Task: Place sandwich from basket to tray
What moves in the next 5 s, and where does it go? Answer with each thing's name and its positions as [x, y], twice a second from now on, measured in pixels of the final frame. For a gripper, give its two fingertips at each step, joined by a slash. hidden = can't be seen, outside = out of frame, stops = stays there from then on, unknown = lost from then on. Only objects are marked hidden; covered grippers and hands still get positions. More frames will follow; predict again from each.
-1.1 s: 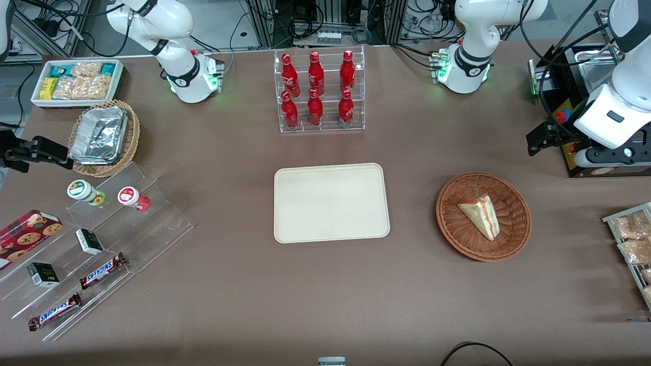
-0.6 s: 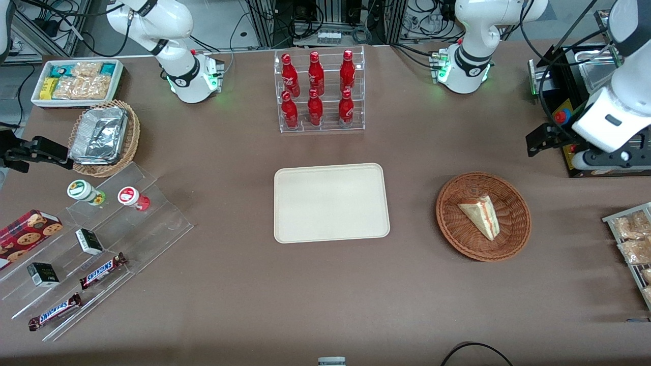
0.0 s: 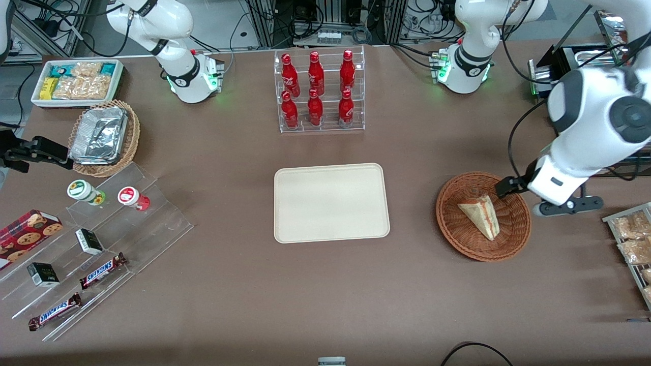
triangular sandwich: [481, 216] [481, 216] [481, 216] [481, 216] [482, 217] [485, 216] [470, 208] [410, 202] [364, 199] [340, 195] [330, 194]
gripper: [500, 196]/[534, 191] [483, 206]/[510, 196] [474, 210]/[499, 199] [471, 212]/[495, 201] [477, 212]/[492, 205] [487, 211]/[493, 208] [476, 200]/[481, 198] [405, 186]/[411, 185] [361, 185]/[366, 185] [336, 183]/[340, 183] [328, 185]/[333, 185]

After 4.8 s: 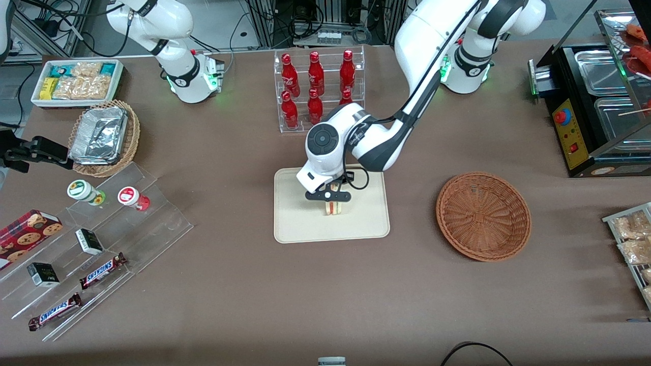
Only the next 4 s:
gripper: [331, 184]/[336, 184] [325, 184]/[332, 185] [324, 189]/[351, 188] [373, 188]/[407, 180] [449, 178]/[488, 170] [507, 163]/[548, 157] [544, 149]/[586, 146] [537, 145]/[579, 143] [539, 135]/[581, 134]

